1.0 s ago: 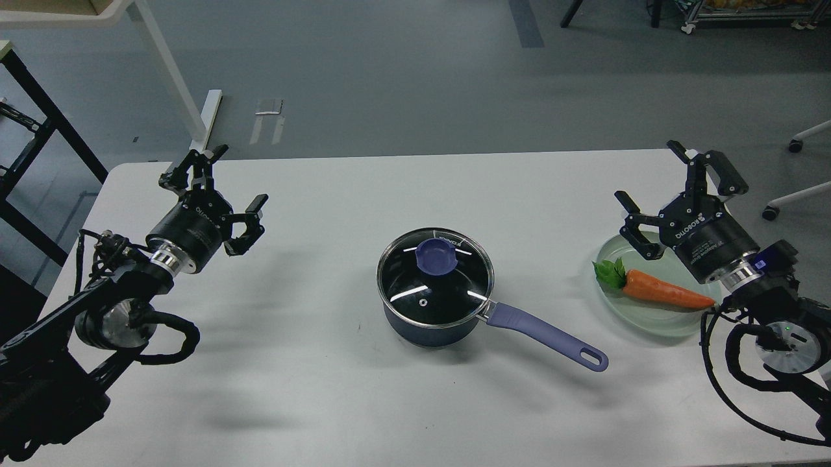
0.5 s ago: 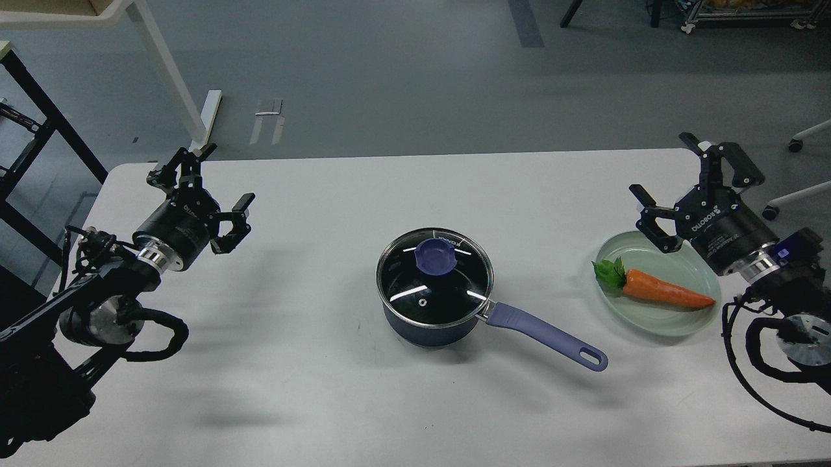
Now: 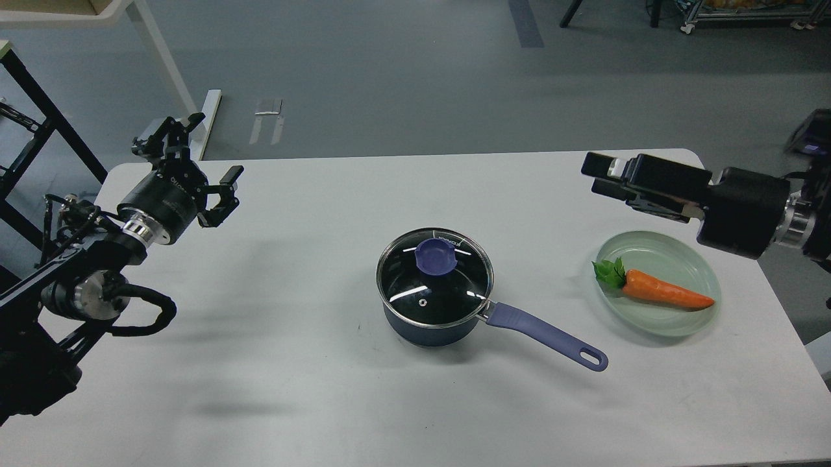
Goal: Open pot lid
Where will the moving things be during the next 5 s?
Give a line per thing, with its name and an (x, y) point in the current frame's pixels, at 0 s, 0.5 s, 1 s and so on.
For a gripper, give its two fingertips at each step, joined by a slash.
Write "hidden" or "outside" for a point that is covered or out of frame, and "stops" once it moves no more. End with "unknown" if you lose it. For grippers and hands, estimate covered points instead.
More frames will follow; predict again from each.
robot's left gripper: (197, 114)/(234, 162) (203, 97)/(241, 148) (209, 94)/(249, 144) (215, 93)/(255, 143) (220, 96)/(258, 146) (294, 69)/(297, 109) (443, 258)/(417, 213) (439, 280)/(418, 228) (441, 278)/(420, 229) (451, 278)/(430, 232) (454, 268)/(445, 247)
robot's right gripper: (579, 174)/(590, 189) (549, 341)/(568, 294) (548, 363)/(565, 320) (548, 365)/(556, 342) (547, 350)/(553, 335) stops

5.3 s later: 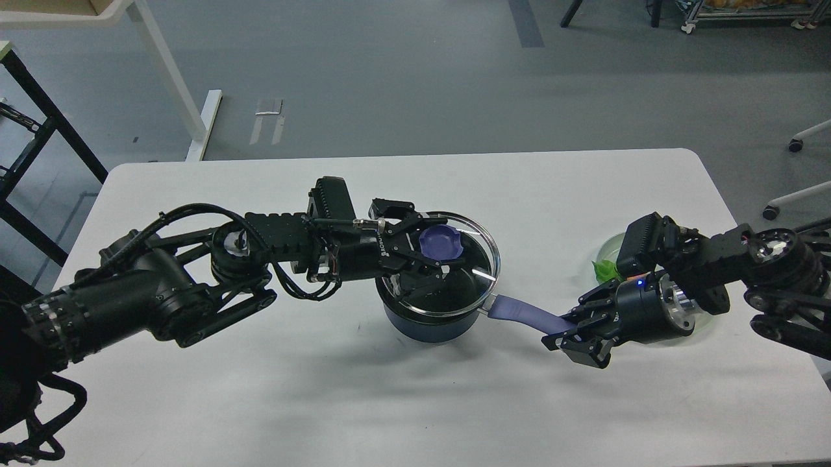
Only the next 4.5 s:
glass pot lid with blue knob: (440, 263) (366, 248) (266, 248) (244, 277) (227, 302) (218, 314) stops
robot's left gripper: (458, 256)/(451, 238) (404, 217)/(395, 199) (277, 229)/(265, 214) (228, 283)/(215, 268) (231, 301)/(211, 281) (228, 311)/(194, 277) (219, 198)/(187, 206) (218, 153)/(203, 182) (184, 66)/(212, 118) (236, 113)/(272, 162)
robot's right gripper: (547, 343)/(553, 329) (548, 343)/(553, 329) (548, 343)/(554, 329) (548, 344)/(554, 330) (547, 346)/(553, 332) (547, 347)/(554, 332) (546, 351)/(556, 326) (560, 316)/(585, 284) (643, 67)/(638, 117) (656, 129)/(625, 183)

